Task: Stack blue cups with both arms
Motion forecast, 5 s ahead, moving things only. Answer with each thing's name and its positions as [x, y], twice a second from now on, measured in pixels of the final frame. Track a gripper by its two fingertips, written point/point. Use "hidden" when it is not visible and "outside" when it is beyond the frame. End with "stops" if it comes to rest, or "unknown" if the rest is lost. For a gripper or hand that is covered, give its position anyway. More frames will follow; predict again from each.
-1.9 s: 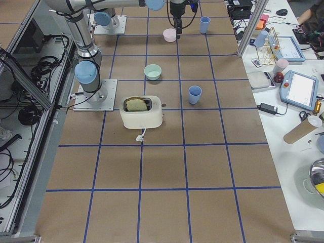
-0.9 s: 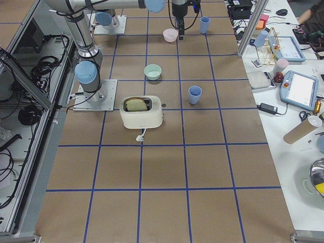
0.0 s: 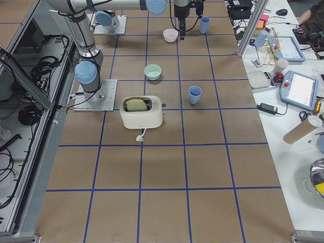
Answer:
blue cup: [205, 25] [205, 25] [204, 25] [204, 25] [197, 33] [190, 41] [184, 45] [179, 49] stops
robot's left gripper: [199, 12]/[199, 18] [203, 18]/[203, 24] [204, 21]/[204, 27] [204, 25]/[204, 25] [198, 31]/[198, 32] [185, 43]/[185, 44] [180, 46]/[181, 48] [184, 31]/[186, 37] [179, 5]/[180, 11] outside outside
robot's right gripper: [181, 29]/[182, 40] [182, 29]/[182, 40] [182, 29]/[182, 40] [182, 29]/[182, 40] [182, 29]/[182, 40] [182, 29]/[182, 40] [182, 29]/[182, 40] [183, 30]/[183, 41] [189, 46]/[189, 58] [196, 74]/[196, 87] [197, 88]/[197, 100]

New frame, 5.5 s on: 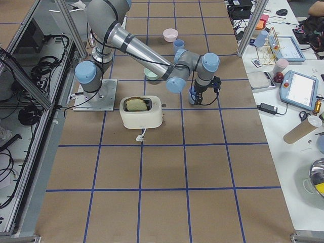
blue cup: [195, 95] [196, 92] [197, 89] [194, 67] [186, 44] [178, 34] [179, 36] [179, 40] [179, 43] stops
robot's right gripper: [196, 92]/[196, 104] [196, 95]/[195, 103] [196, 96]/[196, 96] [196, 71]/[196, 71] [184, 40]/[184, 41] [178, 34]/[178, 34] [179, 37]/[179, 37] [179, 40]/[179, 41] [181, 39]/[181, 44] [182, 40]/[183, 49] [174, 29]/[177, 39]

